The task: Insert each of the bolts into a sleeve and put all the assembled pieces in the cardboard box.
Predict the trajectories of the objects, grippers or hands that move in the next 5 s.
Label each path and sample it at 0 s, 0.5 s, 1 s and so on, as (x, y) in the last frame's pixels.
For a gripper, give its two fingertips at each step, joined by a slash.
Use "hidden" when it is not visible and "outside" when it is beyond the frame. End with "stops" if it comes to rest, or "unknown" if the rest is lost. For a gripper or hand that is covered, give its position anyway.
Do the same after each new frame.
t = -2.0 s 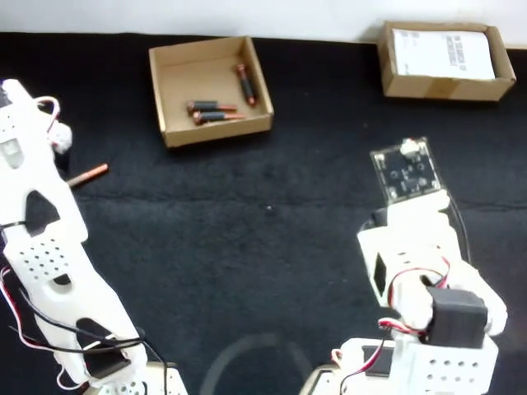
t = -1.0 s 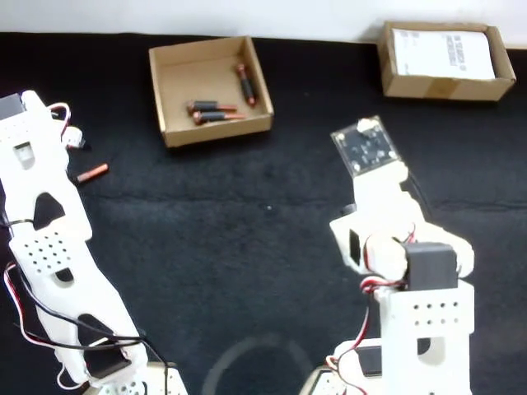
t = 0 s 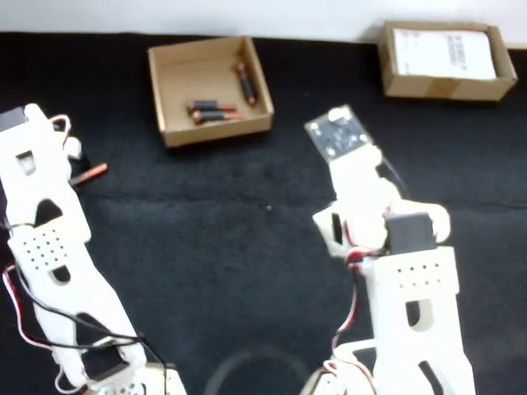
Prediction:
copper bolt: (82, 178) (83, 181) (82, 165) (70, 125) (75, 129) (126, 172) (176, 153) (226, 134) (240, 127) (242, 120) (255, 125)
black sleeve: hidden hidden hidden (310, 165) (279, 155) (257, 177) (259, 188) (261, 199) (262, 196) stops
left gripper: (69, 174)/(72, 194) (73, 176)/(71, 187) (76, 156)/(71, 165) (69, 114)/(60, 120) (74, 116)/(70, 120) (120, 157)/(131, 160) (170, 144)/(183, 148) (221, 132)/(236, 136) (234, 123)/(250, 128) (235, 115)/(253, 121) (249, 119)/(265, 124)
right gripper: (334, 216)/(349, 209) (335, 216)/(349, 209) (328, 202)/(342, 195) (300, 165)/(316, 161) (263, 153)/(283, 150) (243, 174)/(264, 168) (245, 183)/(266, 176) (247, 192)/(268, 184) (249, 190)/(270, 180) stops

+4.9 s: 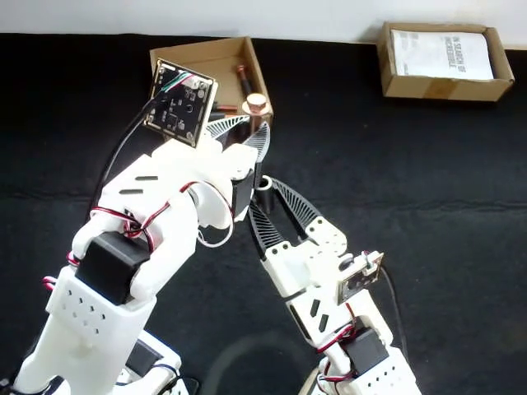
copper bolt: (255, 123) (254, 129) (259, 139) (254, 149) (260, 174) (260, 193) (265, 206) (282, 197) (265, 131) (235, 67) (224, 82)
black sleeve: (263, 195) (263, 195) (263, 197) (263, 198) (262, 199) (262, 203) (265, 204) (282, 195) (265, 130) (235, 66) (223, 82)
left gripper: (249, 118)/(265, 123) (249, 126)/(266, 129) (252, 135)/(269, 138) (247, 146)/(264, 148) (251, 171)/(272, 176) (248, 196)/(283, 210) (237, 220)/(278, 239) (197, 240)/(209, 246) (157, 228)/(162, 229) (128, 196)/(133, 197) (127, 194)/(133, 195)
right gripper: (250, 188)/(271, 179) (250, 188)/(271, 179) (250, 190)/(271, 180) (250, 191)/(270, 181) (250, 192)/(270, 182) (247, 193)/(267, 183) (248, 192)/(268, 183) (266, 182)/(287, 174) (248, 118)/(271, 111) (218, 57)/(241, 53) (212, 79)/(230, 73)

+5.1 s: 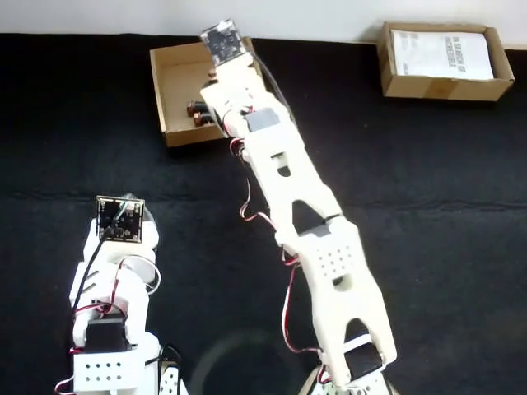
copper bolt: (221, 86) hidden hidden hidden (241, 102) stops
black sleeve: (221, 85) hidden hidden hidden (238, 99) stops
left gripper: (127, 194)/(133, 195) (134, 216)/(140, 217) (146, 238)/(152, 239) (146, 238)/(152, 239) (146, 238)/(152, 239) (146, 238)/(152, 239) (146, 239)/(152, 240) (146, 249)/(152, 250) (145, 254)/(151, 254) (143, 257)/(149, 258) (143, 267)/(149, 268)
right gripper: (211, 83)/(228, 77) (224, 96)/(239, 90) (229, 107)/(246, 97) (265, 115)/(282, 107) (300, 123)/(317, 117) (324, 203)/(338, 199) (331, 272)/(341, 269) (343, 282)/(351, 281) stops

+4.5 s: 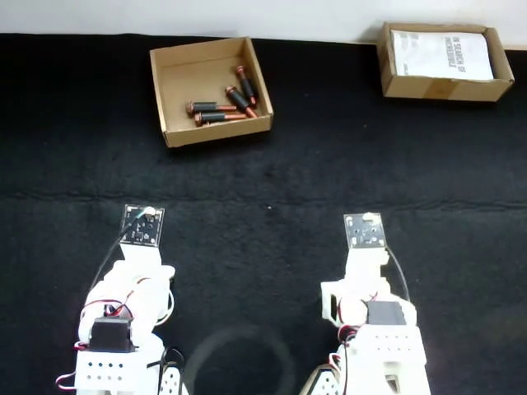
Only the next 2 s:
left gripper: (143, 257)/(149, 258) (143, 267)/(149, 268) (142, 278)/(148, 279) stops

